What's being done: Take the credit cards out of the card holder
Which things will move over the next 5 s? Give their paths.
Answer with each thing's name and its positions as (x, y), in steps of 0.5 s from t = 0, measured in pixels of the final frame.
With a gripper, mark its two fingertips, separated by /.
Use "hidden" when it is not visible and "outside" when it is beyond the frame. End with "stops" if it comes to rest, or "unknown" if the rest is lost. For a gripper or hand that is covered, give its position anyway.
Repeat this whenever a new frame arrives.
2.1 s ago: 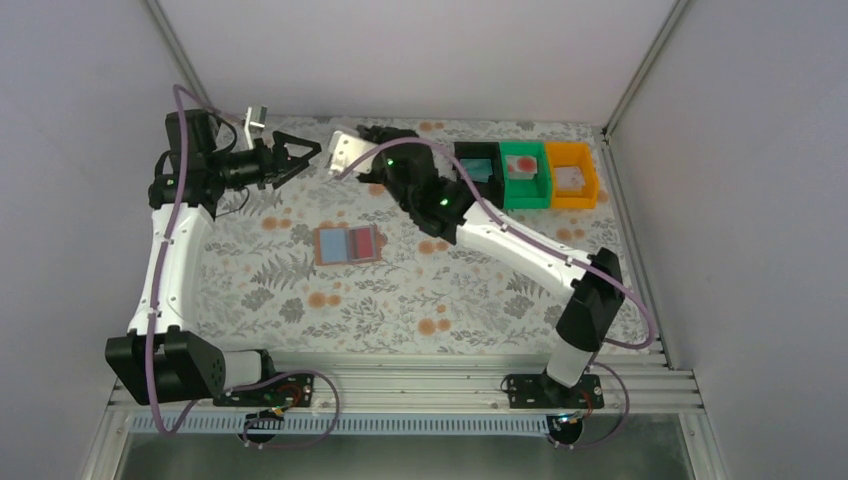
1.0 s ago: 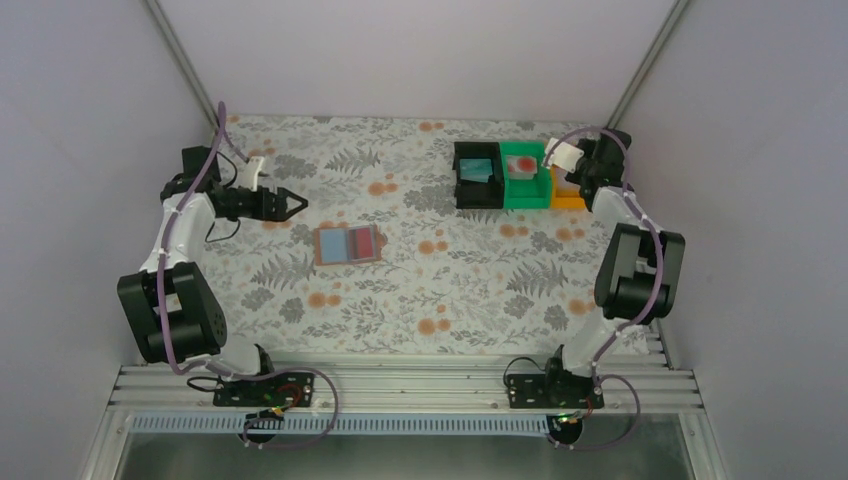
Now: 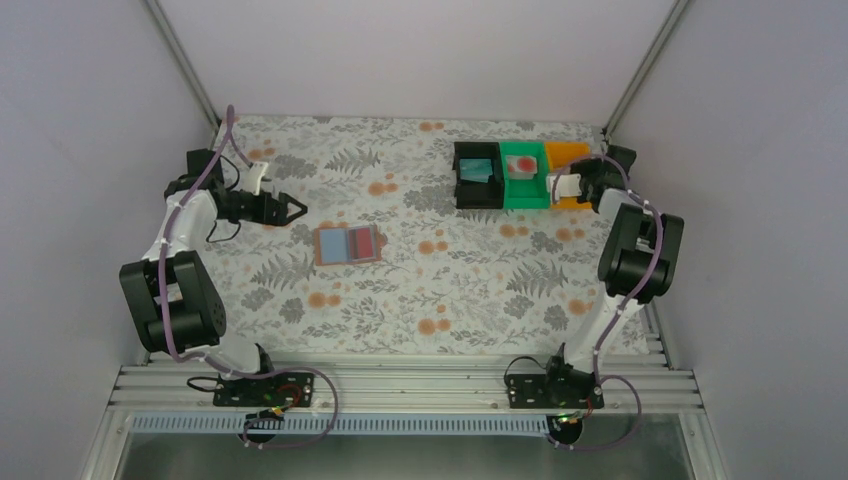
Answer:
robot's left gripper: (283, 205)/(307, 208) (283, 206)/(307, 209) (281, 208)/(306, 210) (285, 230)/(310, 228) (289, 232)/(313, 227) (285, 235)/(309, 236) (291, 247)/(312, 245) (316, 256)/(333, 252) (331, 249)/(339, 248) (336, 245)/(337, 245) (343, 236)/(344, 236)
robot's right gripper: (573, 169)/(573, 169) (567, 174)/(566, 167) (575, 174)/(572, 153) (562, 161)/(568, 124) (440, 122)/(474, 87) (359, 217)/(390, 204) (358, 244)/(388, 238) (362, 241)/(387, 238) (368, 243)/(380, 242) (374, 242)/(390, 241) (389, 207)/(404, 206)

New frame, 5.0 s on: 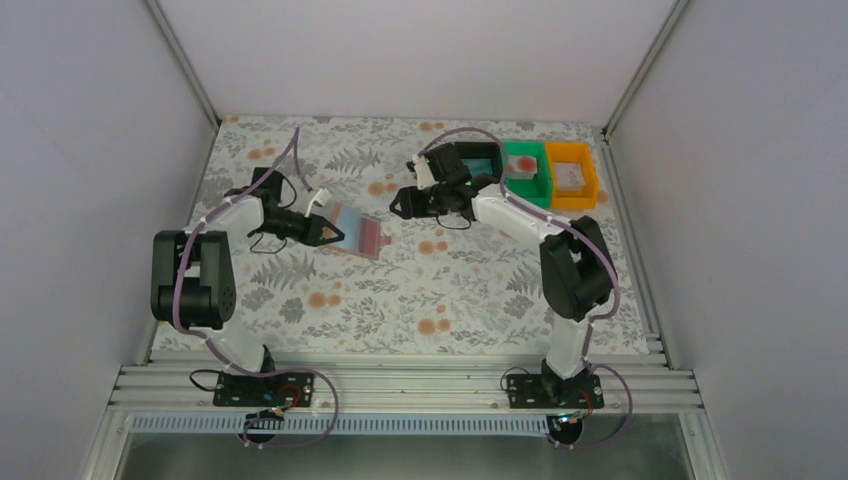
brown card holder: (355, 231) (353, 228) (351, 221) (349, 221) (348, 224) (347, 227) (345, 222) (338, 198) (341, 192) stops
robot's left gripper: (343, 236)/(344, 236) (343, 233)/(343, 233) (342, 226)/(343, 226) (341, 222)/(342, 223) (339, 224)/(340, 224) (336, 234)/(337, 234) (336, 235)/(337, 235) (328, 203)/(328, 203) stops
robot's right gripper: (389, 208)/(404, 207) (383, 195)/(398, 193) (360, 207)/(372, 201) (361, 215)/(374, 210) (360, 216)/(373, 211) (355, 218)/(370, 213) (356, 221)/(370, 216) (348, 207)/(359, 202) (353, 204)/(368, 198) (358, 203)/(368, 197) (360, 202)/(369, 193)

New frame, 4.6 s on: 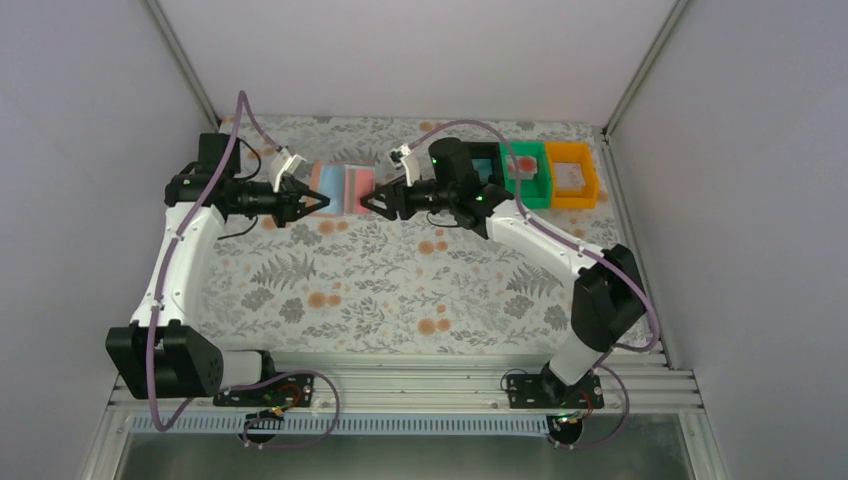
robot's right gripper: (360, 202)/(369, 196) (358, 204)/(366, 196) (356, 204)/(356, 203) (352, 198)/(359, 193) (343, 199)/(353, 191) (336, 208)/(343, 198) (334, 207)/(347, 191) (335, 203)/(347, 190) (340, 198)/(343, 194) (348, 199)/(349, 198) (364, 191)/(364, 190)

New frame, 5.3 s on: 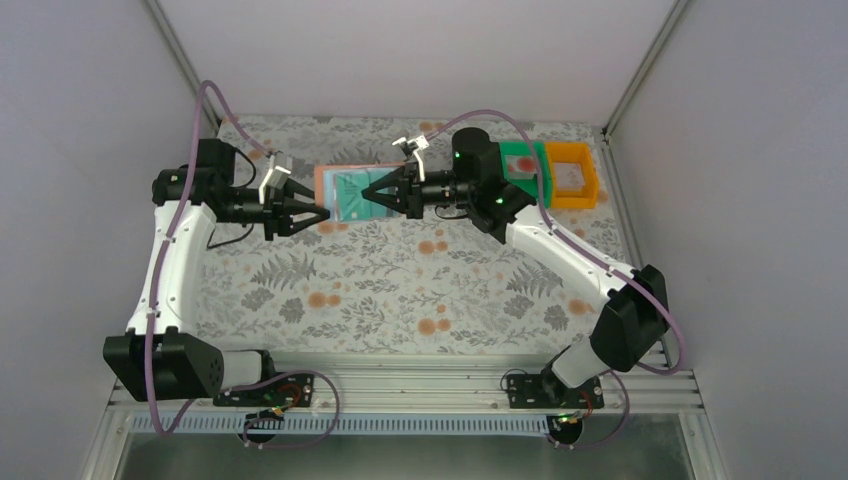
brown card holder: (358, 192) (355, 195) (350, 193) (346, 189) (346, 191) (346, 194) (338, 189) (323, 180) (343, 183) (357, 187) (360, 188)
white card with red circles: hidden hidden hidden hidden hidden hidden hidden (325, 183) (343, 187) (352, 192) (352, 198)
robot's left gripper: (329, 202)/(329, 212) (330, 202)/(330, 207) (329, 204)/(329, 205) (323, 197)/(324, 197) (326, 198)/(326, 199) (324, 202)/(324, 203) (328, 205)/(328, 206) (314, 188)/(315, 189) (330, 192)/(331, 193) (338, 197)/(338, 198) (337, 197)/(338, 202)
robot's right gripper: (364, 193)/(364, 193) (360, 197)/(360, 197) (356, 198)/(356, 196) (377, 186)/(388, 177) (346, 197)/(357, 184) (347, 203)/(348, 202) (353, 211)/(353, 211) (367, 187)/(382, 174) (358, 201)/(366, 188) (367, 201)/(369, 194) (364, 208)/(364, 207)

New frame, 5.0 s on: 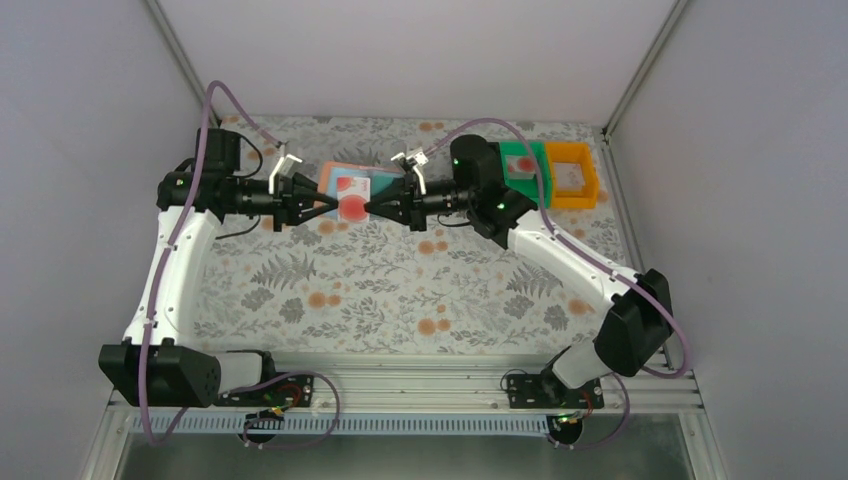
brown card holder: (360, 188) (358, 190) (357, 190) (356, 190) (356, 191) (355, 191) (355, 204) (355, 222) (355, 240) stops
white card with red circles: (352, 199) (351, 198) (350, 198) (350, 198) (353, 199) (355, 199) (365, 198) (379, 197) (392, 196) (370, 219) (350, 237)
robot's left gripper: (337, 197)/(338, 202) (334, 200)/(334, 201) (333, 200)/(333, 201) (333, 201)/(333, 202) (333, 202)/(333, 203) (333, 202)/(333, 203) (337, 214)/(337, 214) (350, 241)/(350, 241) (317, 243)/(337, 230) (267, 169)/(289, 169) (340, 202)/(345, 233)
robot's right gripper: (365, 208)/(365, 207) (370, 206)/(370, 204) (368, 207)/(369, 200) (367, 205)/(367, 205) (371, 212)/(371, 207) (366, 214)/(366, 213) (424, 187)/(425, 186) (436, 190)/(436, 189) (418, 202)/(418, 202) (380, 226)/(380, 225) (364, 247)/(364, 246)

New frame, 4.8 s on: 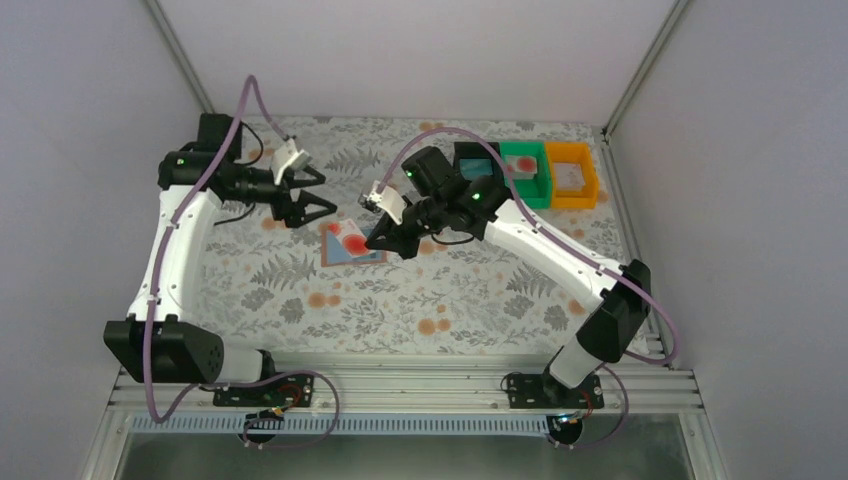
white card with red circles: (350, 237) (350, 237) (350, 223) (327, 148) (326, 146) (326, 148) (330, 151) (336, 151) (342, 151) (347, 151) hidden
robot's left gripper: (326, 179)/(336, 207) (352, 230)/(352, 244) (352, 218)/(352, 218) (321, 139)/(321, 139) (321, 140)/(321, 140) (322, 143)/(322, 143) (324, 147)/(324, 147) (324, 152)/(324, 152) (322, 149)/(322, 149) (309, 173)/(322, 149) (287, 199)/(305, 177)
robot's right gripper: (365, 245)/(365, 245) (364, 246)/(364, 246) (371, 238)/(380, 218) (326, 176)/(340, 146) (323, 161)/(329, 140) (323, 163)/(329, 139) (323, 170)/(326, 150) (330, 168)/(335, 143) (328, 157)/(329, 156) (372, 140)/(372, 139) (513, 156)/(514, 156)

